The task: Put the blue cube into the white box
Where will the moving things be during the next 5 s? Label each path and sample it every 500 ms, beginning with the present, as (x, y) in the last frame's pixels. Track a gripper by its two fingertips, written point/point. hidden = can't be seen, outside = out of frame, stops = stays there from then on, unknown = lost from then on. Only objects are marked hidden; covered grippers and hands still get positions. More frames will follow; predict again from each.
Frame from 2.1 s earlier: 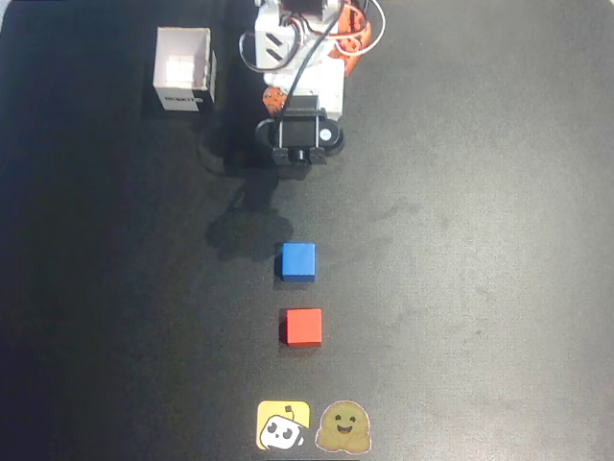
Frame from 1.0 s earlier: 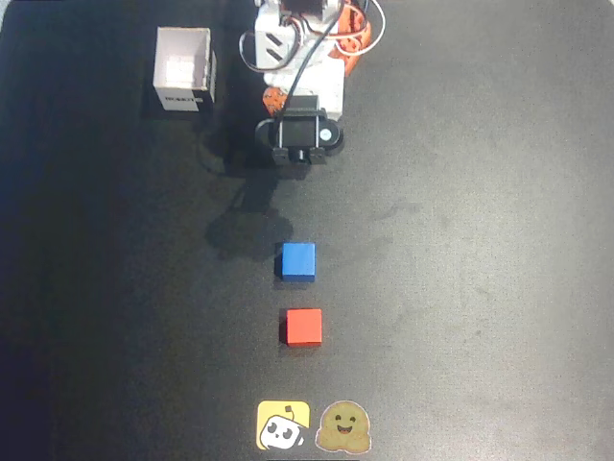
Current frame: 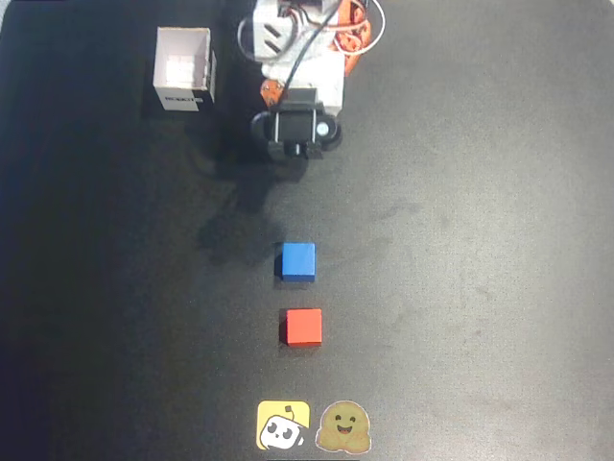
blue cube: (298, 262) (298, 262) (298, 262) (298, 262) (298, 262) (298, 262) (298, 262) (298, 262) (299, 262) (291, 257) (242, 225)
gripper: (297, 161)/(297, 161) (287, 220)/(287, 220) (305, 272)/(305, 271) (299, 274)/(301, 250) (306, 287)/(308, 252) (318, 291)/(318, 254) (312, 283)/(312, 242) (311, 275)/(311, 234) (311, 278)/(311, 245) (308, 277)/(308, 254) (277, 264)/(279, 240)

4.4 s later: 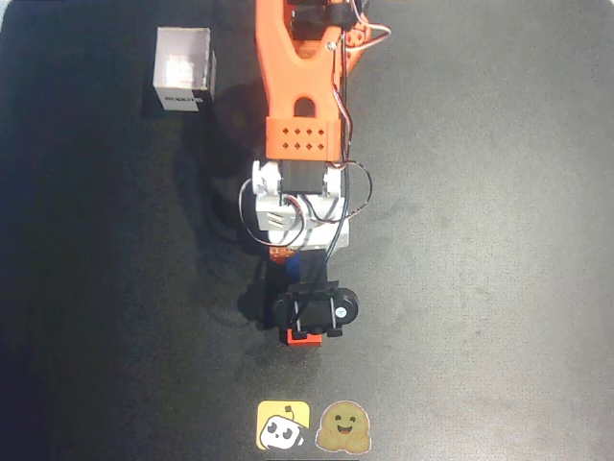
blue cube: (301, 263) (252, 231) (202, 200) (142, 120) (125, 68) (150, 44) (162, 34) (171, 39) (177, 51) (181, 70) hidden
gripper: (308, 277)/(308, 254) (290, 270)/(291, 246) (197, 208)/(207, 185) (131, 119)/(150, 102) (121, 78)/(142, 64) (145, 51)/(167, 40) (163, 37)/(186, 28) (171, 49)/(194, 39) (177, 59)/(199, 50) (170, 66)/(200, 51) (162, 65)/(162, 65)

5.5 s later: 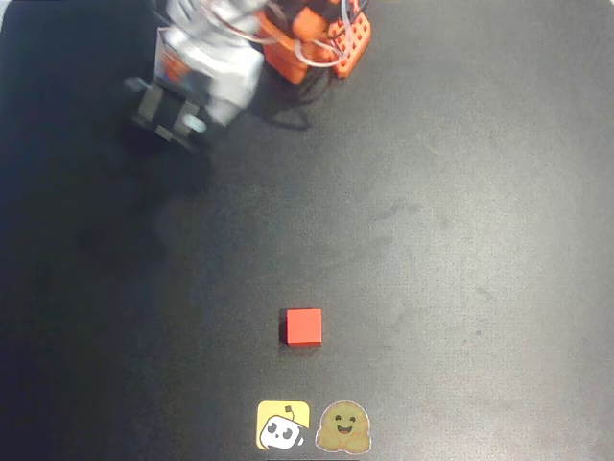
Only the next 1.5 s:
gripper: (189, 141)/(189, 141) (291, 168)/(291, 168) (307, 159)/(307, 159) (309, 167)/(309, 167)

